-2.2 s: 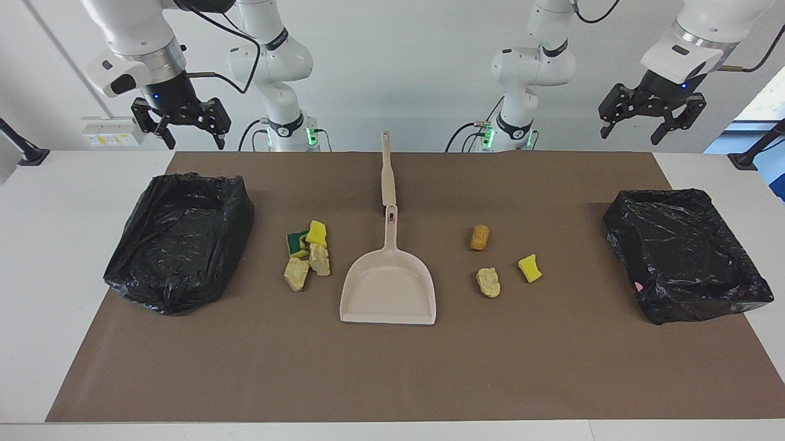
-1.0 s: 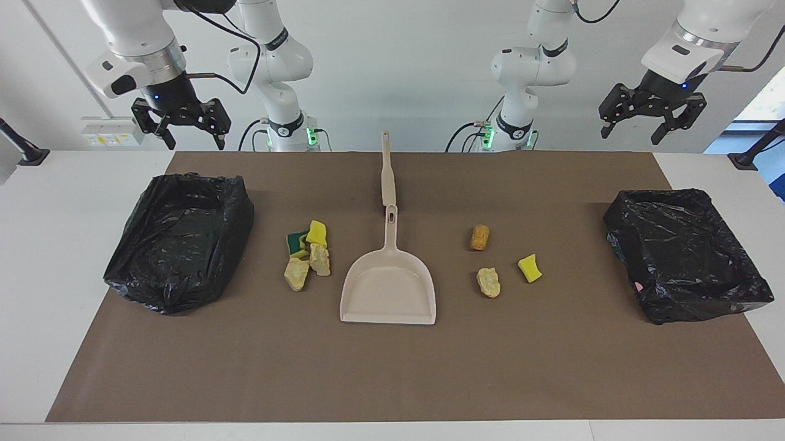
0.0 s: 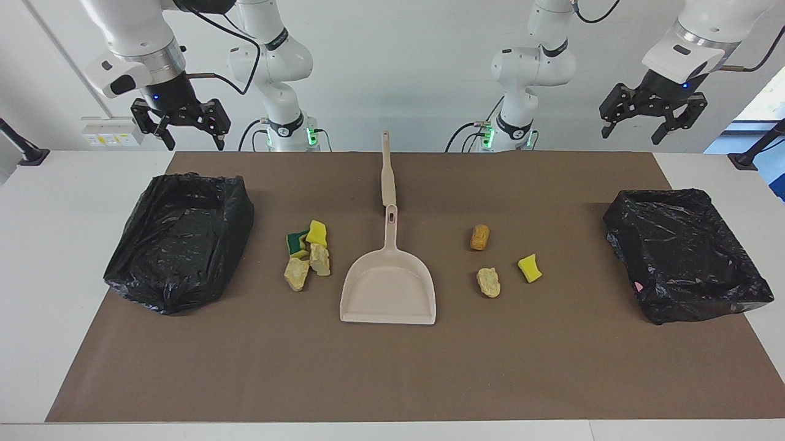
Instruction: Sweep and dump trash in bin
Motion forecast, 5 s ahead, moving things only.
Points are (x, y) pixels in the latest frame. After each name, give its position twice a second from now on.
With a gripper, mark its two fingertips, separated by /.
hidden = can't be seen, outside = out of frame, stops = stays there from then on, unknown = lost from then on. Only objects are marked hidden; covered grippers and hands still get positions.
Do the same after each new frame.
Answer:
robot's left gripper: (608, 135)/(654, 140) (608, 135)/(655, 140) (608, 135)/(655, 140) (592, 134)/(638, 141) (511, 131)/(553, 140) (430, 144)/(465, 150) (390, 155)/(420, 158) (374, 152)/(402, 155) (374, 154)/(398, 156) (382, 157)/(390, 158) (400, 156)/(408, 156)
robot's right gripper: (174, 147)/(220, 148) (174, 147)/(220, 148) (174, 147)/(220, 148) (174, 147)/(220, 148) (174, 147)/(220, 148) (173, 147)/(219, 148) (173, 147)/(218, 148) (173, 147)/(218, 148) (179, 150)/(225, 150) (209, 159)/(253, 157) (263, 188)/(305, 188)

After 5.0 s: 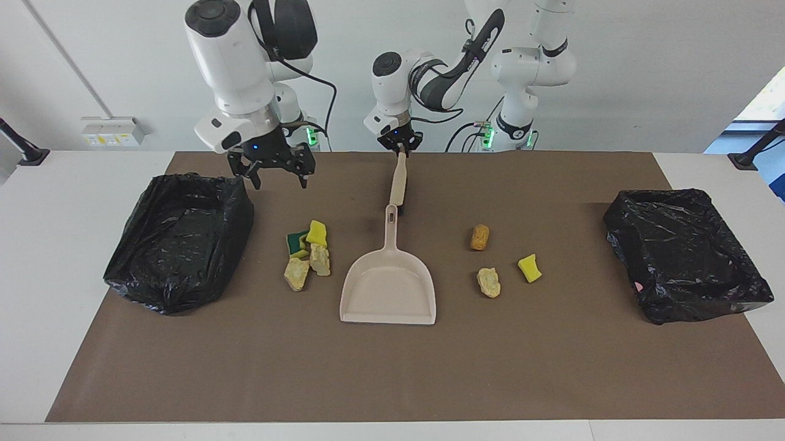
beige dustpan: (389, 279) (389, 279) (389, 279) (389, 279) (387, 280) (385, 281) (381, 272) (376, 246) (377, 230) (382, 226) (395, 225)
beige hand brush: (399, 179) (441, 189) (493, 213) (553, 241) (568, 256) (562, 262) (537, 261) (513, 250) (512, 242) (524, 240) (525, 240)
yellow sponge piece: (530, 268) (530, 268) (530, 268) (530, 268) (530, 268) (530, 268) (518, 263) (500, 250) (497, 243) (506, 244) (508, 245)
pale bread chunk: (488, 282) (488, 282) (488, 282) (488, 282) (488, 282) (488, 282) (488, 282) (477, 277) (468, 272) stops
robot's left gripper: (397, 156)/(405, 156) (439, 160)/(447, 160) (485, 177)/(494, 178) (543, 204)/(552, 205) (575, 224)/(584, 225) (561, 228)/(570, 230) (537, 227)/(546, 230) (521, 219)/(529, 224) (523, 205)/(532, 209) (514, 204)/(523, 205) (508, 210)/(516, 209)
robot's right gripper: (258, 185)/(301, 184) (334, 238)/(372, 241) (373, 240)/(408, 242) (376, 231)/(408, 233) (378, 228)/(408, 229) (386, 232)/(397, 233) (376, 229)/(388, 228) (341, 191)/(352, 186) (313, 205)/(319, 196) (331, 221)/(332, 211) (347, 220)/(349, 210)

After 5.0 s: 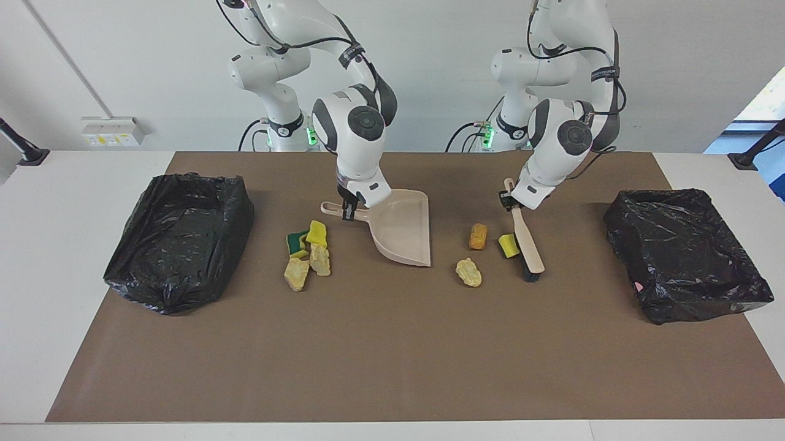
beige hand brush: (526, 240) (494, 230) (449, 217) (432, 217) (451, 232) (475, 253) (493, 272) (499, 275) (471, 259) (433, 232) (429, 219)
brown bread roll: (478, 236) (458, 227) (423, 211) (409, 205) stops
yellow sponge piece: (509, 245) (478, 238) (433, 226) (414, 226) (430, 240) (452, 257) (470, 272) (483, 275) (459, 263) (406, 235) (392, 232)
pale bread chunk: (469, 272) (467, 271) (465, 270) (464, 269) (464, 269) (464, 269) (464, 269) (462, 269) (446, 262) (413, 249) (407, 244)
robot's left gripper: (508, 210)/(516, 209) (475, 201)/(483, 201) (432, 187)/(440, 187) (412, 182)/(420, 183) (428, 191)/(437, 192) (471, 222)/(479, 224) (485, 238)/(493, 240) (494, 242)/(503, 244) (467, 224)/(475, 226) (429, 198)/(437, 200) (427, 185)/(435, 186)

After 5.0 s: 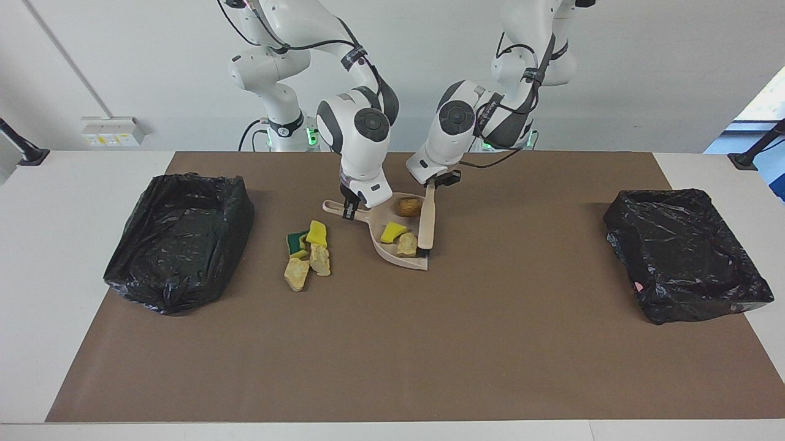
beige dustpan: (394, 227) (393, 229) (358, 235) (292, 244) (215, 242) (142, 231) (134, 215) (131, 217) (122, 216) (120, 213) (116, 210)
beige hand brush: (427, 219) (461, 210) (462, 189) (440, 175) (424, 168) stops
brown bread roll: (410, 207) (410, 209) (382, 215) (327, 223) (257, 223) (189, 215) (177, 198) (191, 206) (188, 225) (184, 233) (184, 233)
yellow sponge piece: (392, 232) (390, 234) (354, 239) (285, 246) (208, 243) (135, 231) (138, 217) (143, 220) (141, 220) (150, 219) (155, 222)
pale bread chunk: (407, 244) (405, 247) (364, 255) (289, 265) (207, 263) (132, 250) (143, 235) (147, 235) (144, 234) (162, 254) (173, 264)
robot's left gripper: (426, 186)/(434, 187) (453, 175)/(462, 176) (458, 158)/(467, 158) (423, 150)/(431, 149) (412, 145)/(420, 144) (413, 144)/(420, 144) (413, 144)/(424, 144) (409, 148)/(437, 149) (438, 171)/(471, 171) (502, 183)/(541, 184) (569, 139)/(612, 142)
robot's right gripper: (348, 219)/(350, 210) (345, 219)/(348, 210) (307, 216)/(313, 207) (231, 215)/(241, 206) (162, 211)/(174, 203) (91, 190)/(105, 183) (70, 178)/(82, 169) (61, 184)/(71, 174) (47, 183)/(57, 173) (53, 184)/(61, 173) (46, 167)/(54, 156)

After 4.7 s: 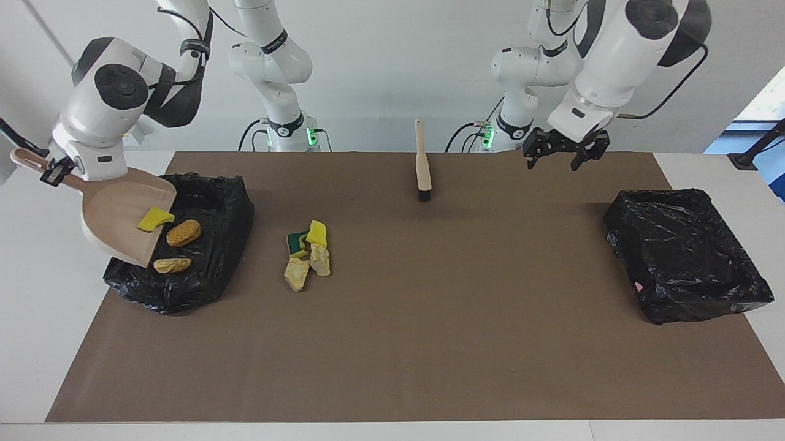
beige dustpan: (120, 212) (113, 209) (112, 207) (140, 197) (205, 209) (277, 234) (337, 252) (392, 266) (427, 273) (434, 280) (431, 283)
robot's left gripper: (532, 166)/(572, 168) (576, 132)/(620, 136) (579, 129)/(623, 133) (585, 129)/(630, 133) stops
robot's right gripper: (49, 180)/(57, 169) (46, 166)/(54, 155) (44, 162)/(53, 151) (61, 141)/(74, 132) (159, 153)/(173, 148) (246, 176)/(259, 172) (319, 199)/(331, 197) (380, 213)/(392, 212) (423, 224)/(435, 224) (420, 229)/(432, 229) (416, 234)/(427, 233)

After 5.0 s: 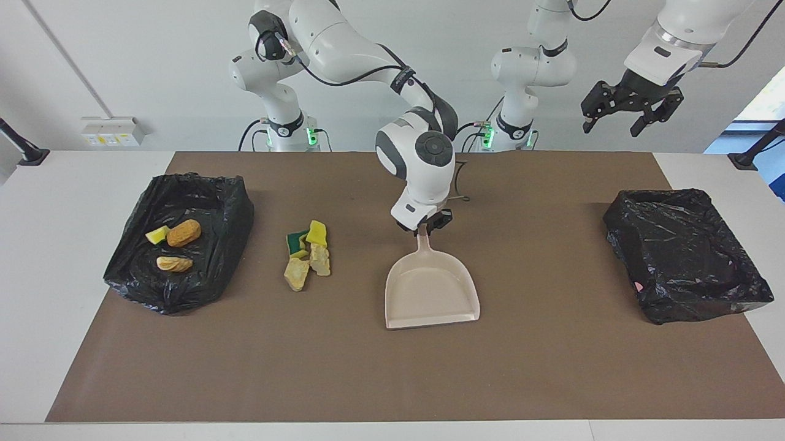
robot's left gripper: (589, 130)/(633, 133) (589, 130)/(633, 133) (589, 130)/(633, 133) (589, 130)/(633, 133) (589, 130)/(633, 133) (589, 130)/(633, 133) (566, 134)/(610, 139) (493, 177)/(533, 180) (432, 216)/(467, 215) (416, 230)/(450, 229) (414, 235)/(446, 234)
robot's right gripper: (416, 234)/(427, 233) (419, 234)/(430, 233) (421, 235)/(432, 235) (411, 230)/(445, 228) (401, 184)/(436, 181) (400, 143)/(431, 140) (402, 136)/(430, 136) (405, 135)/(433, 134) (407, 137)/(427, 137) (413, 139)/(421, 139) (406, 139)/(414, 139)

